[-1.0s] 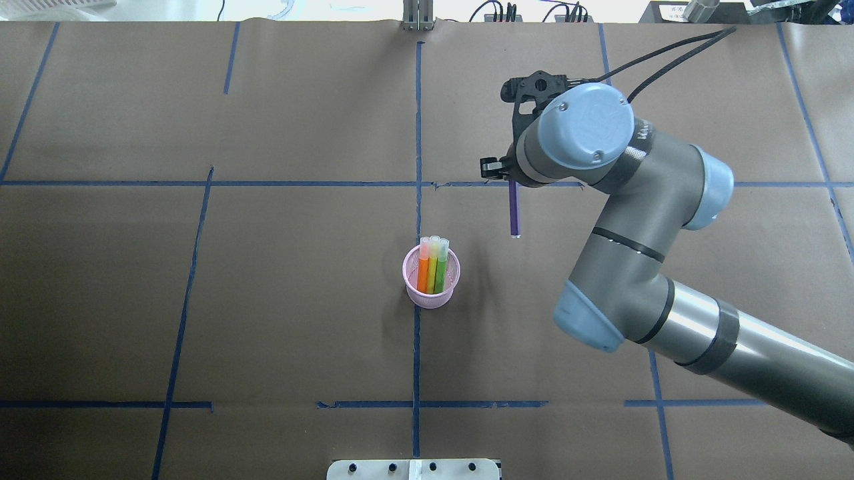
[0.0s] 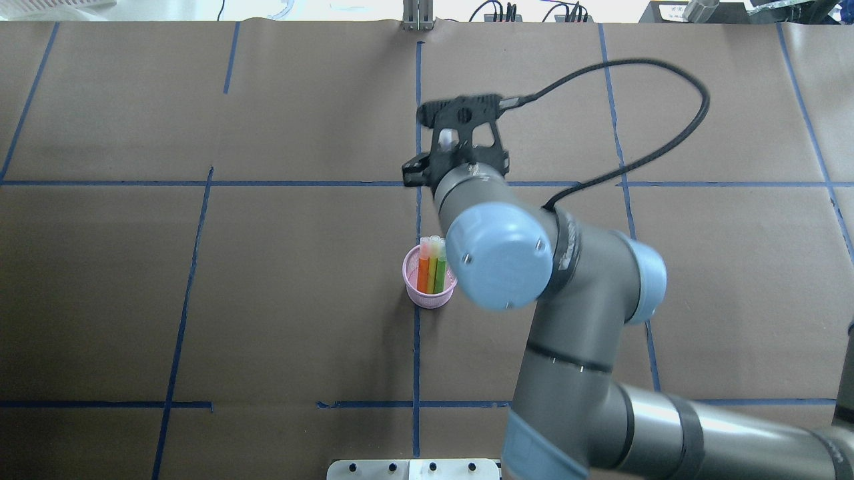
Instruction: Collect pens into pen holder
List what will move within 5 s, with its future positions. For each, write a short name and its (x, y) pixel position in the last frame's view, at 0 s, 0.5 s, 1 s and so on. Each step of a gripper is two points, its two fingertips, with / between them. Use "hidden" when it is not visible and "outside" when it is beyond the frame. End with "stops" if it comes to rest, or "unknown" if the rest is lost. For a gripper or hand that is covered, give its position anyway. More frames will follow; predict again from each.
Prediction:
robot's right gripper: (440, 152)/(451, 151) (409, 219)/(420, 217) (412, 224)/(423, 222) (419, 213)/(430, 211) (416, 227)/(427, 225) (410, 235)/(421, 234) (407, 235)/(425, 232) (403, 215)/(459, 205) (501, 153)/(560, 136) (669, 123)/(724, 104) (842, 131)/outside

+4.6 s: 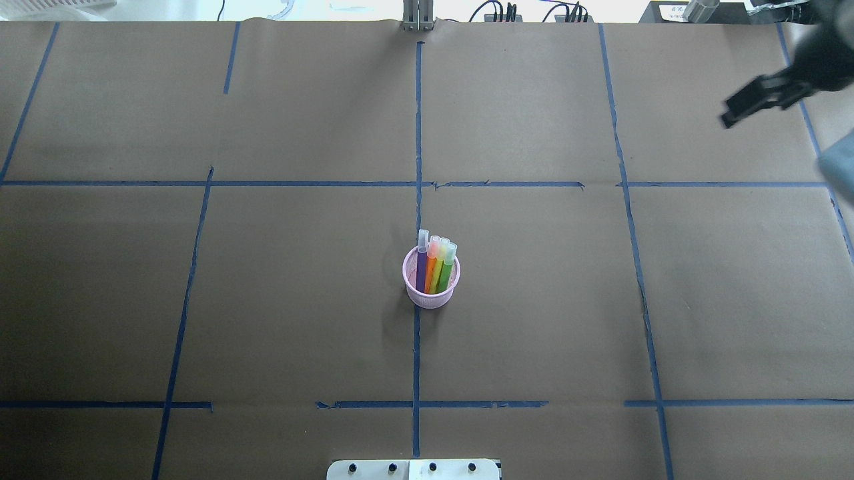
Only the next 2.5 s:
robot's right gripper: (723, 123)/(776, 105) outside outside outside outside outside

